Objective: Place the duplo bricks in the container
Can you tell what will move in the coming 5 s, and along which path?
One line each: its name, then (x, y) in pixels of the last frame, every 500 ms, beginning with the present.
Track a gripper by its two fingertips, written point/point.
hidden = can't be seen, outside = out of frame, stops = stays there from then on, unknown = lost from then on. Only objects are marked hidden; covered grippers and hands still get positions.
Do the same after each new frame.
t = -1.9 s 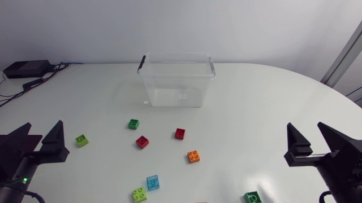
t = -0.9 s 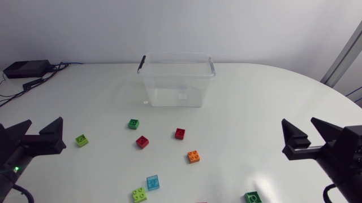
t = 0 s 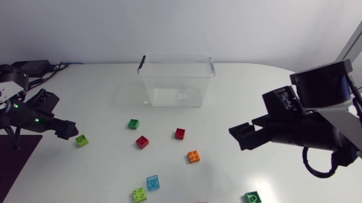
lime green duplo brick: (81, 140) (81, 140) (81, 139) (77, 128) (84, 111) (110, 83) (139, 66) (158, 80) (167, 92) stops
orange duplo brick: (193, 157) (193, 157) (193, 157) (193, 157) hidden (198, 158) (202, 133) (207, 100) (206, 81) (205, 74) (205, 67)
robot's left gripper: (60, 131)/(81, 137) (74, 136)/(86, 146) (84, 141)/(89, 146) (77, 127)/(81, 132) (85, 114)/(90, 118) (109, 82)/(115, 86) (141, 65)/(147, 67) (156, 62)/(163, 65) (142, 60)/(160, 65) (118, 74)/(139, 80) (104, 107)/(124, 112)
robot's right gripper: (229, 132)/(254, 123) (211, 150)/(231, 135) (203, 160)/(222, 143) (192, 164)/(209, 147) (188, 164)/(203, 149) (191, 158)/(197, 152) (198, 133)/(204, 128) (201, 97)/(209, 94) (201, 78)/(209, 76) (199, 67)/(207, 65) (201, 64)/(209, 62)

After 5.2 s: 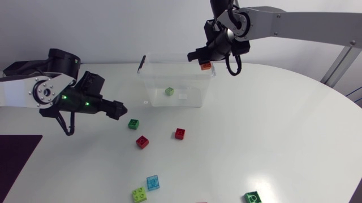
orange duplo brick: (205, 65) (192, 81) (178, 97) (173, 101) stops
green duplo brick: (134, 124) (134, 124) (134, 124) hidden hidden (154, 58) hidden (164, 87) (167, 96) stops
robot's left gripper: (109, 109)/(128, 115) (125, 124)/(141, 131) (128, 122)/(145, 129) (134, 127)/(140, 130) (134, 94)/(141, 97) (145, 62)/(152, 65) (157, 60)/(163, 62) (143, 50)/(161, 54) (119, 47)/(141, 53) (103, 65)/(124, 75) (111, 109)/(128, 123)
robot's right gripper: (201, 62)/(209, 60) (202, 54)/(210, 52) (200, 62)/(219, 57) (196, 89)/(217, 80) (183, 115)/(201, 102) (177, 137)/(192, 122) (177, 146)/(191, 131) (176, 142)/(188, 127) (178, 142)/(188, 127) (179, 140)/(184, 132) (183, 131)/(187, 126)

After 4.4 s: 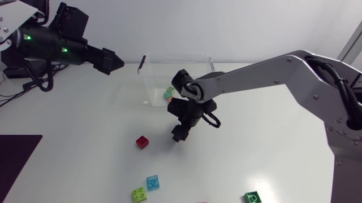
red duplo brick: hidden hidden (188, 101) hidden hidden hidden (196, 76) (188, 99) stops
red duplo brick: (142, 142) (142, 142) (142, 142) (142, 142) (142, 142) (142, 139) (139, 108) (143, 53) hidden hidden (160, 88)
robot's left gripper: (104, 61)/(126, 70) (107, 100)/(124, 113) (124, 126)/(139, 141) (132, 137)/(146, 151) (138, 144)/(146, 153) (139, 146)/(143, 152) (136, 117)/(142, 122) (144, 56)/(152, 59) (158, 59)/(164, 62) (157, 67)/(165, 70) (155, 65)/(168, 68)
robot's right gripper: (178, 139)/(185, 129) (182, 138)/(186, 132) (189, 107)/(194, 101) (189, 83)/(196, 79) (194, 64)/(201, 61) (196, 62)/(203, 60) (192, 69)/(205, 65) (203, 62)/(225, 55) (220, 124)/(241, 113) (235, 166)/(256, 155) (238, 187)/(258, 177)

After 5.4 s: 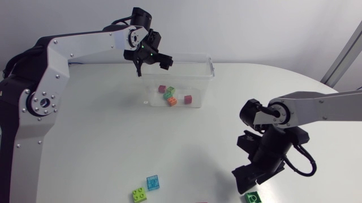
red duplo brick: (188, 99) (188, 99) (188, 99) (188, 99) (188, 99) (188, 99) (188, 99) (188, 99) (188, 99) (187, 98) (183, 92)
green duplo brick: (253, 198) (254, 198) (256, 183) (253, 154) (238, 114) (226, 85) (220, 77) (213, 72) (203, 67) (200, 69) (196, 90)
lime green duplo brick: (139, 195) (139, 195) (139, 195) (139, 195) (139, 195) (139, 195) (139, 195) (139, 195) (135, 189) (131, 163) (139, 98)
robot's left gripper: (155, 64)/(170, 69) (157, 63)/(173, 68) (154, 59)/(170, 63) (128, 61)/(147, 72) (117, 134)/(129, 154) (129, 171)/(135, 197) (130, 182)/outside (137, 185)/outside (138, 188)/(140, 198) (131, 170)/(134, 180) (132, 94)/(138, 100)
robot's right gripper: (240, 194)/(260, 184) (244, 198)/(261, 191) (252, 198)/(260, 195) (246, 153)/(254, 151) (229, 103)/(237, 102) (220, 83)/(228, 82) (214, 76)/(222, 75) (208, 69)/(216, 68) (199, 65)/(206, 65) (193, 65)/(206, 63) (196, 65)/(217, 63)

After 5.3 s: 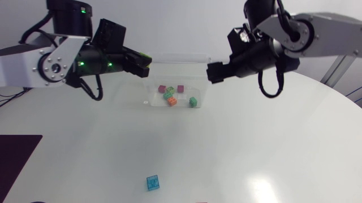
lime green duplo brick: (144, 59) hidden (166, 83) (159, 95) stops
red duplo brick: hidden hidden hidden hidden hidden hidden hidden hidden (203, 191) (208, 178) hidden
robot's left gripper: (144, 61)/(151, 65) (160, 59)/(166, 61) (162, 62)/(174, 66) (154, 61)/(172, 67) (135, 67)/(156, 76) (112, 80)/(133, 93) (107, 82)/(128, 96) (106, 82)/(127, 95) (103, 82)/(124, 96) stops
robot's right gripper: (207, 78)/(229, 74) (206, 122)/(227, 114) (210, 165)/(225, 145) (206, 199)/(214, 169) outside/(210, 186) outside/(208, 188) outside/(209, 184) outside/(213, 177) outside/(208, 175) (209, 190)/(217, 163) (203, 181)/(214, 155)

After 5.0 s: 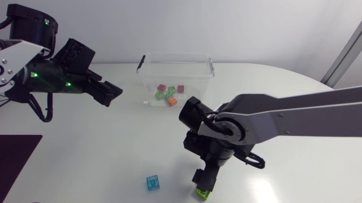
green duplo brick: hidden (193, 102) (193, 102) (193, 102) (193, 102) (193, 102) (193, 102) (193, 102) (192, 101) (189, 98) (187, 97)
red duplo brick: hidden (209, 177) (208, 178) hidden hidden hidden (201, 74) (199, 69) (197, 68) (195, 93) (192, 90)
translucent blue duplo brick: (153, 183) (153, 183) (153, 183) (153, 183) (153, 183) (153, 183) (153, 180) (149, 159) (144, 118) (149, 66) (161, 57)
robot's left gripper: (103, 82)/(124, 97) (102, 82)/(123, 97) (102, 82)/(123, 97) (110, 93)/(129, 110) (135, 152)/(144, 179) (145, 171)/(150, 200) (149, 176)/(152, 194) (149, 165)/(151, 174) (142, 120)/(146, 127) (149, 64)/(155, 69) (158, 60)/(164, 63)
robot's right gripper: (203, 181)/(214, 155) (206, 184)/(216, 160) (208, 186)/(218, 162) (206, 185)/(209, 178) (206, 137)/(210, 132) (201, 104)/(206, 99) (198, 85)/(203, 82) (196, 69)/(201, 67) (195, 63)/(201, 62) (194, 70)/(209, 65) (200, 102)/(220, 91)

